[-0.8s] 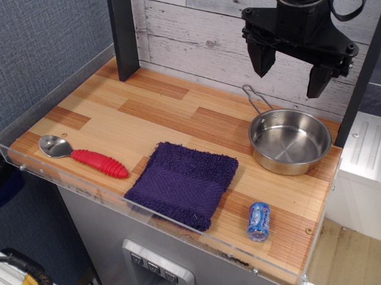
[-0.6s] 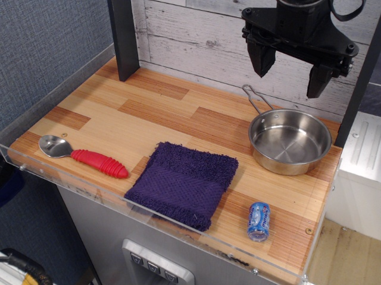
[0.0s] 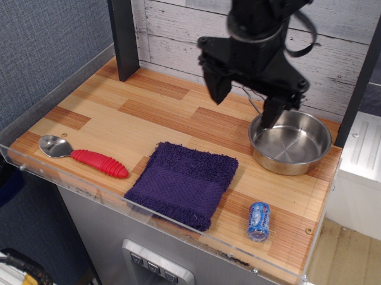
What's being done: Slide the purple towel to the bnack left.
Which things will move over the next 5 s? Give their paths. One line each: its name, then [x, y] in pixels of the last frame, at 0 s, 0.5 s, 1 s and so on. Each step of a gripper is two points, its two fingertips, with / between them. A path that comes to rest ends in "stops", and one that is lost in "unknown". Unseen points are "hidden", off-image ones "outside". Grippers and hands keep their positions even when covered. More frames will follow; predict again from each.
purple towel: [182, 184] [182, 184] [180, 184] [178, 184] [180, 182] [192, 166] [206, 141] [196, 122] [186, 103] [161, 97] [149, 95]
black robot gripper: [218, 104]/[266, 128] [180, 129]/[228, 151] [167, 155]/[213, 177] [154, 181]/[197, 203] [158, 191]/[200, 207] [172, 176]/[212, 190] [188, 148]/[226, 160] [179, 129]/[216, 138] [170, 109]/[206, 116] [145, 104]/[182, 109] [132, 102]/[170, 107]

